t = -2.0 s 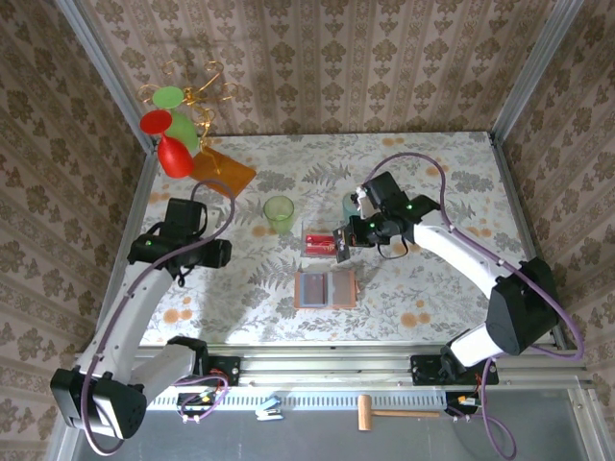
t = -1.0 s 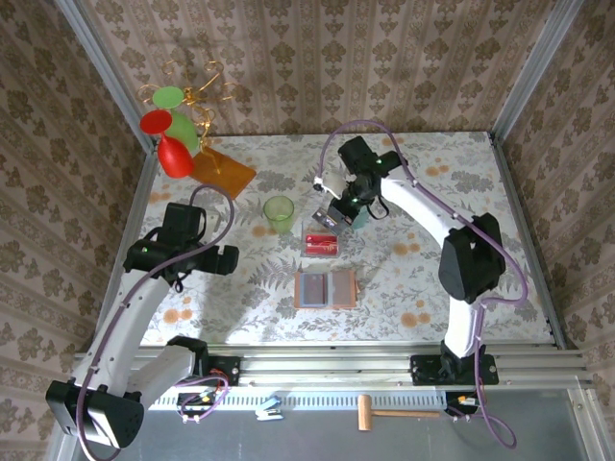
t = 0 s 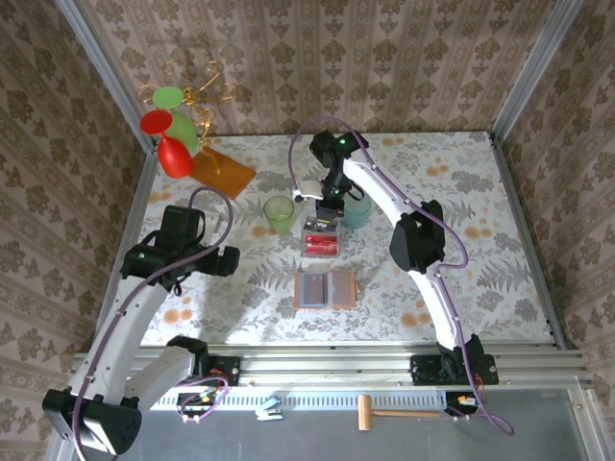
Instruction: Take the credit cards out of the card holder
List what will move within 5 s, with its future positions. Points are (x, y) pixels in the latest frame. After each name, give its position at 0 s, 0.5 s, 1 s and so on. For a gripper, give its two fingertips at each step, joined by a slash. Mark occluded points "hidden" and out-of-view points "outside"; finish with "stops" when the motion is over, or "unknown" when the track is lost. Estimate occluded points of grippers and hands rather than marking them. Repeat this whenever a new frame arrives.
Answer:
robot's left gripper: (194, 248)/(231, 256) (193, 248)/(229, 256) (192, 247)/(229, 256) (192, 247)/(229, 256) (191, 247)/(228, 256) (191, 247)/(228, 256) (191, 248)/(228, 256) (203, 245)/(236, 250) (250, 245)/(273, 245) (259, 243)/(282, 242) (260, 245)/(282, 244)
robot's right gripper: (321, 219)/(321, 219) (323, 225)/(323, 225) (323, 224)/(323, 224) (323, 224)/(323, 224) (323, 224)/(323, 224) (320, 231)/(320, 231) (319, 233)/(322, 227) (330, 225)/(336, 219) (335, 258)/(347, 254) (333, 259)/(346, 257) (342, 252)/(354, 250)

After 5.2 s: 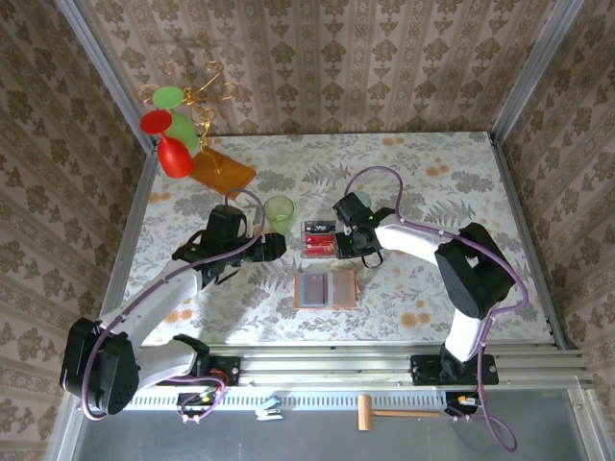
robot's left gripper: (261, 244)/(283, 243) (262, 245)/(281, 243) (276, 274)/(290, 271) (291, 288)/(298, 286) (297, 291)/(299, 290) (297, 291)/(299, 290) (298, 291)/(298, 291) (295, 290)/(297, 290) (302, 278)/(310, 275) (307, 281)/(316, 278) (309, 284)/(317, 281)
robot's right gripper: (342, 250)/(353, 248) (337, 246)/(348, 244) (328, 277)/(338, 276) (328, 281)/(337, 282) (325, 282)/(332, 283) (320, 286)/(325, 287) (323, 288)/(330, 289) stops

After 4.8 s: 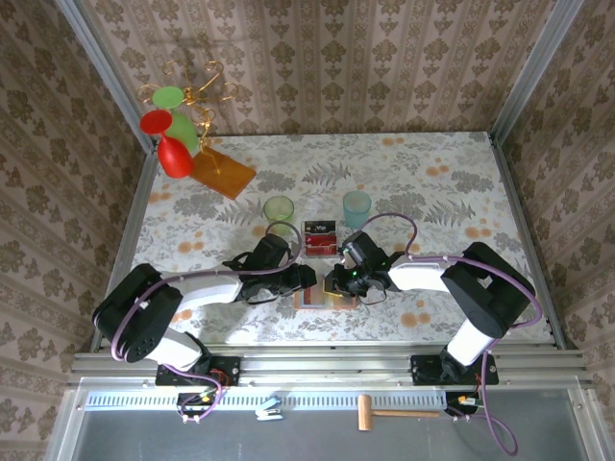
robot's left gripper: (307, 284)/(316, 281) (315, 283)/(320, 281) (318, 280)/(324, 277) (332, 275)/(341, 271) (338, 280)/(348, 277) (339, 279)/(349, 275) (330, 276)/(339, 272) (312, 283)/(319, 280) (309, 288)/(314, 286) stops
robot's right gripper: (325, 289)/(329, 290) (325, 289)/(328, 290) (336, 274)/(342, 276) (353, 266)/(360, 269) (356, 271)/(363, 274) (356, 272)/(363, 275) (349, 277)/(356, 279) (327, 279)/(334, 281) (323, 284)/(327, 285) stops

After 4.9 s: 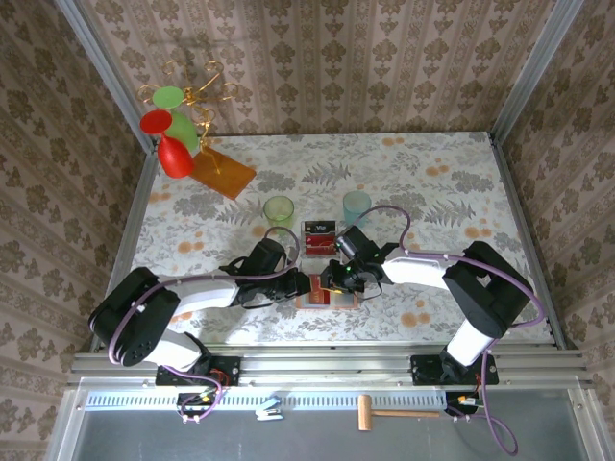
red VIP card: (319, 289) (321, 289) (322, 289) (322, 289) (322, 289) (322, 289) (322, 289) (323, 289) (325, 288) (332, 283) (334, 276)
robot's right gripper: (323, 286)/(329, 288) (326, 285)/(332, 286) (325, 283)/(331, 284) (327, 279)/(333, 281) (327, 283)/(333, 285) (327, 283)/(333, 285) (331, 283)/(336, 285) (327, 284)/(330, 286) (331, 282)/(332, 283) (341, 280)/(342, 281) (342, 275)/(343, 275)

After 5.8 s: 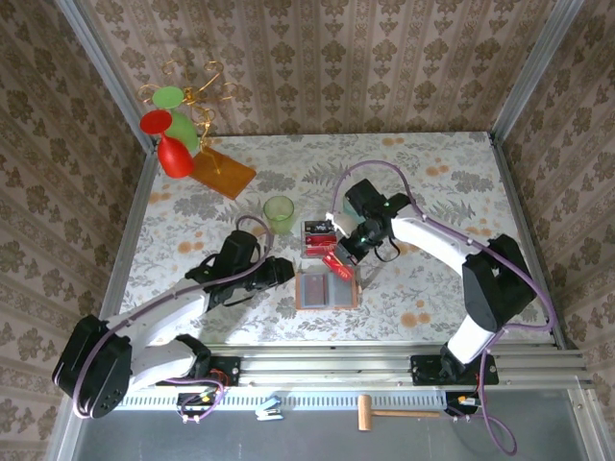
red VIP card: (337, 265) (328, 243) (323, 231) (323, 233) (322, 239) stops
robot's left gripper: (288, 273)/(295, 271) (274, 274)/(281, 271) (266, 272)/(273, 268) (263, 271)/(269, 267) (262, 270)/(268, 267) (264, 272)/(270, 268) (272, 273)/(277, 270) (287, 277)/(292, 275) (297, 283)/(300, 282) (298, 284)/(300, 284) (297, 288)/(298, 288)
robot's right gripper: (339, 258)/(339, 258) (328, 238)/(328, 238) (320, 223)/(320, 223) (321, 228)/(321, 228) (321, 236)/(321, 234) (320, 234)/(321, 231) (319, 232)/(321, 228) (318, 250)/(323, 248) (324, 260)/(328, 260) (323, 273)/(327, 274) (319, 276)/(323, 277)

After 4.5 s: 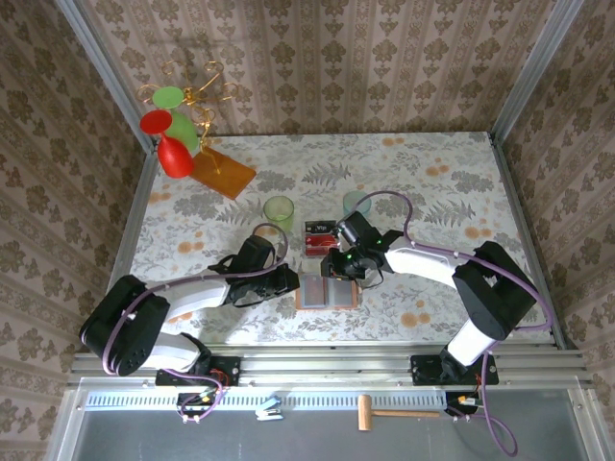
robot's left gripper: (298, 284)/(300, 284) (297, 288)/(298, 288) (297, 289)/(298, 288) (297, 289)/(298, 289) (297, 290)/(298, 290) (296, 291)/(298, 290) (301, 279)/(308, 276) (307, 285)/(316, 282) (311, 284)/(316, 282) (312, 284)/(317, 282) (321, 275)/(327, 273)
robot's right gripper: (323, 273)/(327, 274) (319, 276)/(323, 277) (315, 285)/(320, 286) (315, 289)/(321, 290) (319, 289)/(326, 290) (322, 289)/(328, 291) (323, 289)/(328, 290) (324, 288)/(328, 289) (324, 287)/(327, 289) (324, 286)/(329, 289) (331, 281)/(337, 283)

